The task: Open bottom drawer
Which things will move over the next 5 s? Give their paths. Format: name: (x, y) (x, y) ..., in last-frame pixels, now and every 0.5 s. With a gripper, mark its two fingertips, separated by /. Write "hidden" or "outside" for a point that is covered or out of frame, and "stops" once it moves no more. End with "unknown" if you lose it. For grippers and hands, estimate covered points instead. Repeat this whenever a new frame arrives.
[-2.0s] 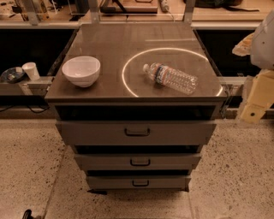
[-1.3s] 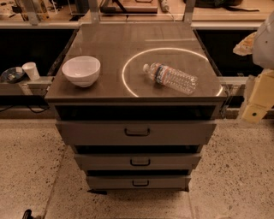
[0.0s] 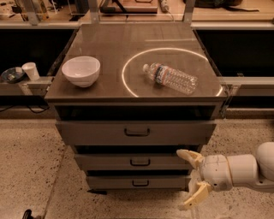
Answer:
robot gripper with yellow fingers: (177, 152)/(179, 208) (176, 152)/(177, 209) (171, 157)/(172, 214) (166, 162)/(169, 217) (161, 163)/(167, 217) (151, 171)/(160, 217) (147, 180)/(160, 217) (149, 182)/(161, 217) (151, 184)/(163, 217) (159, 180)/(168, 217) (167, 176)/(174, 217)

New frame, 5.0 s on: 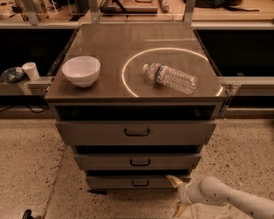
gray drawer with black handle: (138, 180) (138, 180) (138, 180) (138, 181) (138, 181) (138, 185) (139, 187) (139, 187) (139, 187) (139, 189) (139, 194)
robot gripper with yellow fingers: (167, 176)/(174, 217) (172, 173)/(177, 211) (177, 169)/(179, 203) (175, 170)/(176, 197) (174, 174)/(174, 195) (173, 180)/(174, 204) (170, 178)/(176, 213) (170, 178)/(177, 215) (168, 183)/(175, 215) (168, 190)/(170, 209) (167, 200)/(169, 210)

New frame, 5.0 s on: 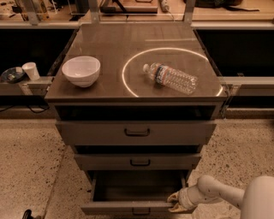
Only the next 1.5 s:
robot gripper with yellow fingers: (167, 200)/(169, 210) (167, 204)/(170, 215) (164, 203)/(171, 217) (163, 197)/(173, 217)

